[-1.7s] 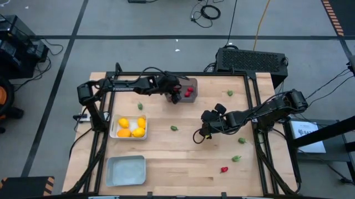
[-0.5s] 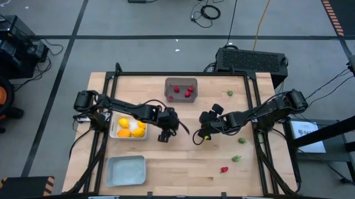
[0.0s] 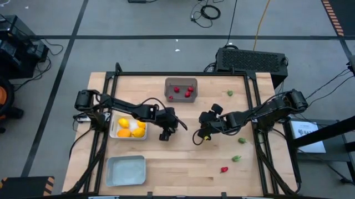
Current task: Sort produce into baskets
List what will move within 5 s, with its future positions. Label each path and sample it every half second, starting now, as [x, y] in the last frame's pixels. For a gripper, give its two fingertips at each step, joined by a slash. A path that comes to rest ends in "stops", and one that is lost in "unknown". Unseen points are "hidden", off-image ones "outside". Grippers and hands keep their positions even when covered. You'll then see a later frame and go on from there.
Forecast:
robot's left gripper: [177, 123]/[175, 132] [176, 125]/[175, 134] [176, 126]/[175, 132] [176, 126]/[175, 132] [175, 124]/[173, 132] [178, 124]/[175, 132] [182, 123]/[180, 131] [185, 123]/[182, 131] [185, 123]/[182, 131] [181, 122]/[179, 130] [176, 111]/[176, 120]
robot's right gripper: [200, 121]/[202, 116] [199, 121]/[202, 116] [199, 121]/[202, 116] [199, 121]/[202, 116] [200, 136]/[202, 131] [211, 163]/[212, 158] [227, 176]/[225, 169] [228, 174]/[226, 167] [226, 173]/[225, 165] [224, 167]/[224, 165] [198, 133]/[197, 131]

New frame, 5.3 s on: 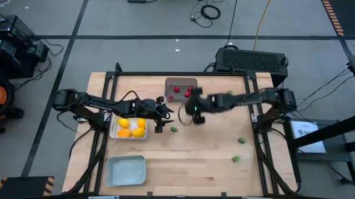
green pepper: [174, 129] [174, 129] [174, 129] [174, 129] [174, 129] [174, 129] [174, 129] [174, 129] [174, 129] [168, 133] [154, 144]
robot's left gripper: [174, 112]/[174, 121] [174, 113]/[174, 122] [174, 114]/[174, 122] [174, 114]/[174, 122] [174, 123]/[172, 131] [176, 126]/[174, 133] [176, 125]/[174, 132] [175, 125]/[174, 132] [175, 126]/[174, 133] [175, 129]/[174, 132] [155, 145]/[154, 148]
robot's right gripper: [190, 108]/[190, 106] [185, 89]/[185, 87] [186, 89]/[188, 84] [189, 93]/[190, 87] [198, 108]/[199, 103] [208, 131]/[208, 126] [192, 137]/[193, 134] stops

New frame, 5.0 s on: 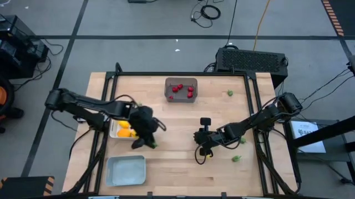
green pepper: [154, 144] [135, 157] hidden [130, 164] stops
robot's left gripper: [155, 145]/[154, 148] [133, 161]/[133, 165] [127, 163]/[127, 166] [132, 157]/[133, 164] [151, 123]/[151, 131] [142, 100]/[143, 107] [141, 101]/[140, 108] [141, 103]/[138, 109] [142, 102]/[139, 109] [143, 102]/[142, 105] [141, 109]/[141, 112]
robot's right gripper: [194, 136]/[194, 134] [194, 136]/[194, 134] [194, 136]/[194, 134] [194, 136]/[194, 134] [194, 135]/[194, 133] [196, 131]/[196, 129] [198, 127]/[198, 125] [199, 123]/[199, 121] [199, 123]/[199, 121] [198, 124]/[198, 122] [194, 128]/[194, 126]

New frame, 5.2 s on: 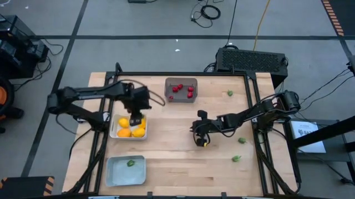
robot's left gripper: [140, 115]/[140, 119] [135, 143]/[136, 147] [132, 161]/[132, 166] [129, 161]/[130, 169] [132, 164]/[132, 173] [170, 147]/[166, 155] [190, 133]/[188, 141] [192, 135]/[190, 143] [194, 135]/[191, 146] [194, 135]/[192, 147] [195, 140]/[191, 152]
robot's right gripper: [190, 130]/[190, 128] [185, 138]/[185, 136] [183, 143]/[182, 141] [183, 144]/[183, 142] [185, 145]/[185, 143] [219, 153]/[220, 151] [234, 159]/[233, 154] [238, 163]/[235, 155] [240, 161]/[238, 153] [237, 162]/[236, 156] [229, 163]/[228, 159]

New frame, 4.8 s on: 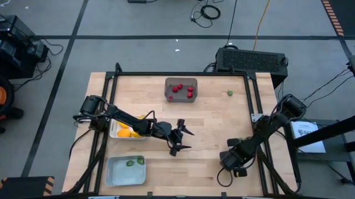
green pepper: hidden hidden [194, 157] [189, 153] [189, 154] [188, 153] [177, 153] [147, 159] hidden [135, 172] [136, 172]
robot's left gripper: [194, 135]/[191, 147] [194, 147]/[188, 158] [193, 152]/[186, 162] [193, 152]/[187, 161] [192, 152]/[188, 158] [191, 154]/[189, 157] [182, 150]/[180, 153] [150, 148]/[149, 153] [131, 161]/[130, 165] [131, 160]/[130, 166] [147, 145]/[145, 153]
robot's right gripper: [235, 163]/[234, 159] [211, 161]/[211, 156] [194, 160]/[194, 156] [189, 155]/[189, 152] [189, 156]/[189, 152] [189, 156]/[189, 151] [190, 158]/[189, 148] [194, 156]/[193, 146] [193, 153]/[191, 144] [192, 152]/[191, 142] [193, 147]/[193, 137]

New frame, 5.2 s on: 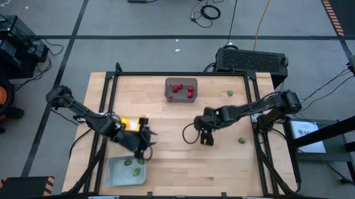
green pepper: [230, 93] hidden [230, 93] [230, 93] hidden [204, 116] [199, 134] [195, 146] [193, 146] [191, 145] [190, 144]
robot's left gripper: [157, 135]/[156, 143] [168, 131]/[166, 138] [168, 130]/[167, 137] [168, 130]/[167, 137] [168, 130]/[167, 137] [168, 131]/[167, 138] [181, 139]/[179, 147] [190, 142]/[188, 150] stops
robot's right gripper: [200, 137]/[201, 127] [218, 103]/[224, 96] [226, 94]/[233, 90] [226, 94]/[234, 91] [229, 94]/[231, 93] [212, 104]/[213, 103] [196, 137]/[196, 135] [194, 149]/[193, 147] [193, 149]/[192, 146] [190, 146]/[189, 144] [189, 146]/[189, 143]

